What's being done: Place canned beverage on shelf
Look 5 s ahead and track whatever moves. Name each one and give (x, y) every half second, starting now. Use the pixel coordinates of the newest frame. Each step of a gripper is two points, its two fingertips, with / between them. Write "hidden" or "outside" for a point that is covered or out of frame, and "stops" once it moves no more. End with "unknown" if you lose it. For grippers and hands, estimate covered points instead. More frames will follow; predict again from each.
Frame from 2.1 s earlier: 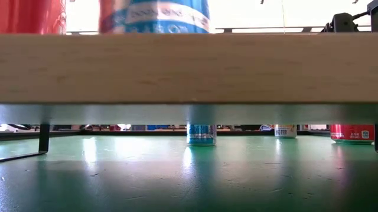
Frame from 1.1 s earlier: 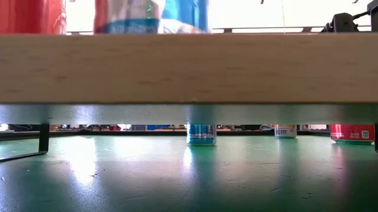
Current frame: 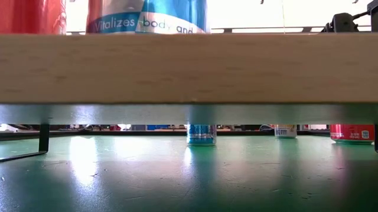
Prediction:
blue and silver Red Bull can: (148, 12) (152, 8) (157, 8) (142, 3) (140, 3) stops

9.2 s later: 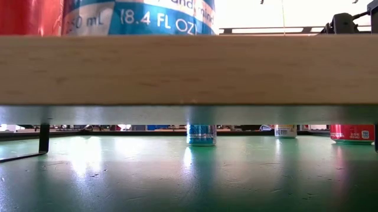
red Star Wars Coca-Cola can: hidden hidden hidden hidden (3, 112) (41, 113) (75, 113) (82, 114) stops

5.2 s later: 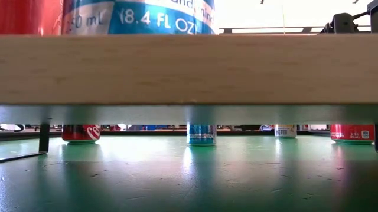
red Star Wars Coca-Cola can: (82, 114) (81, 114) (97, 112) (127, 113) (144, 114) (148, 114) (152, 114) (155, 114) (156, 114) (157, 114) hidden

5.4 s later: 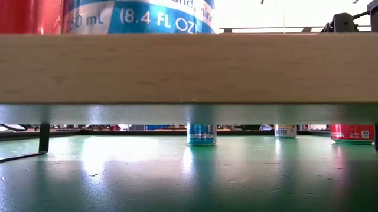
red Star Wars Coca-Cola can: hidden hidden (211, 13) (204, 13) (197, 14) (196, 14) (197, 14) (219, 14) (233, 14) stops
robot gripper: outside (165, 15)/(221, 14) (174, 10)/(235, 6) (170, 5)/(234, 1) (164, 3)/(233, 1) (162, 3)/(233, 2) (160, 7)/(234, 7) outside outside outside outside

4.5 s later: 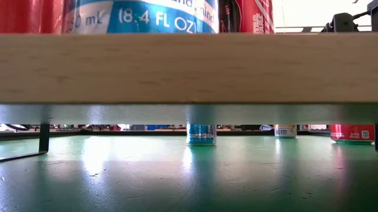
red Star Wars Coca-Cola can: (233, 14) (233, 14) (233, 14) (233, 14) (233, 14) (233, 14) (233, 14) (233, 13) (234, 12) (242, 9) (259, 8)

